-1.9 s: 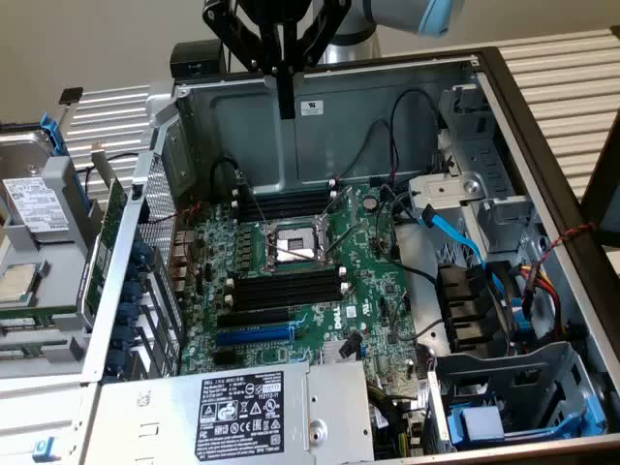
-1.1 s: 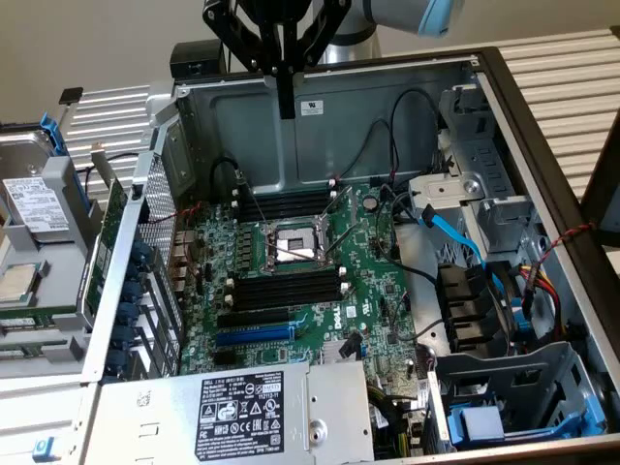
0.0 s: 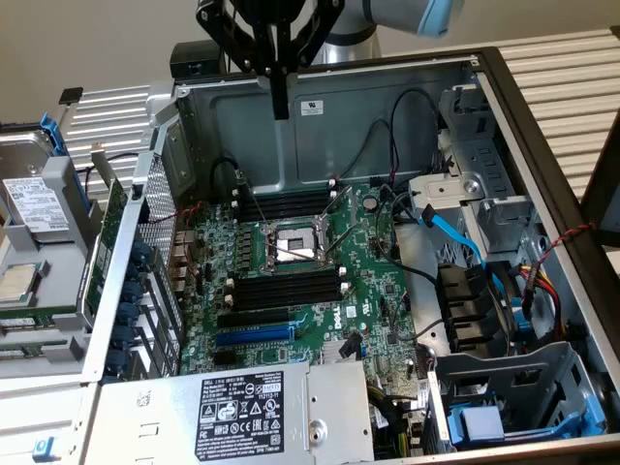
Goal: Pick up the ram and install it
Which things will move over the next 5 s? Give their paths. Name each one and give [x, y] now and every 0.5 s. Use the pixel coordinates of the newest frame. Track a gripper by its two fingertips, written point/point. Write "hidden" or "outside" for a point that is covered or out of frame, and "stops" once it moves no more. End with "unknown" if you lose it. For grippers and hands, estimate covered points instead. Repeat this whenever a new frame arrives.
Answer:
black robot gripper: [278, 119]/[285, 119] [256, 122]/[263, 122] [233, 125]/[241, 124] [210, 128]/[218, 127] [187, 131]/[194, 130] [163, 135]/[171, 134] [139, 139]/[147, 138] [116, 143]/[123, 142] [92, 147]/[100, 146] [68, 151]/[76, 150] [47, 154]/[54, 153]

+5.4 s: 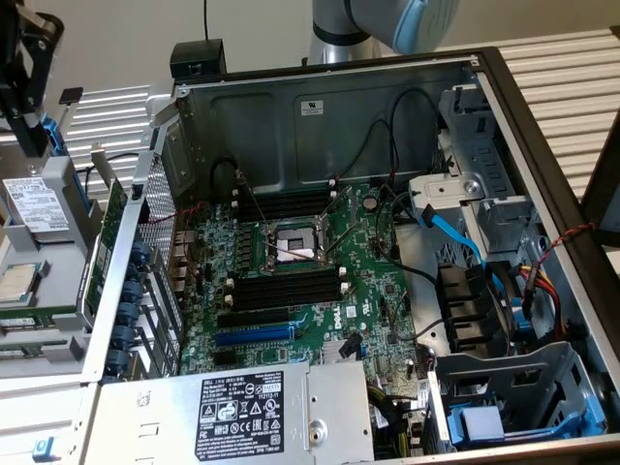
black robot gripper: [31, 157]/[39, 156] [13, 160]/[21, 159] [2, 162]/[10, 161] outside outside outside outside outside outside outside outside

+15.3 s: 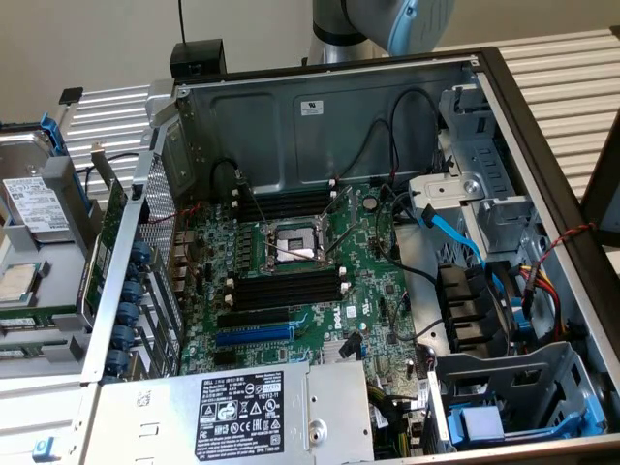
black robot gripper: outside outside outside outside [0, 289]/[2, 256] [0, 298]/[6, 265] [0, 308]/[9, 274] [1, 317]/[11, 284] [2, 326]/[14, 293] [6, 334]/[19, 300] [11, 342]/[23, 307]

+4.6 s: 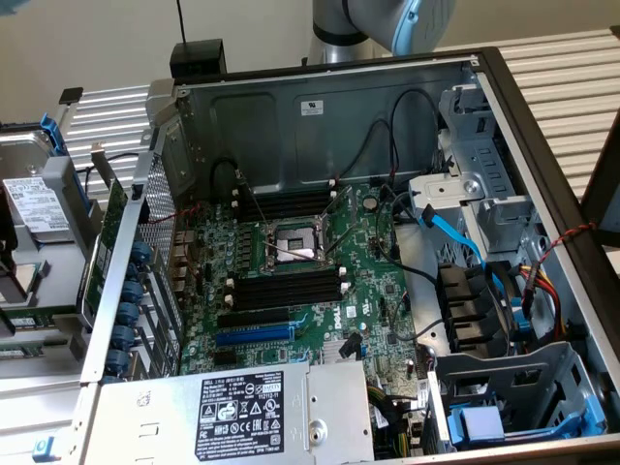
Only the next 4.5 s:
black robot gripper: [7, 336]/[19, 301] [12, 343]/[24, 308] [18, 349]/[29, 315] [24, 356]/[36, 323] [26, 358]/[36, 325] [27, 358]/[36, 328] [28, 355]/[35, 332] [28, 352]/[34, 336] [29, 350]/[33, 340] [29, 348]/[32, 342]

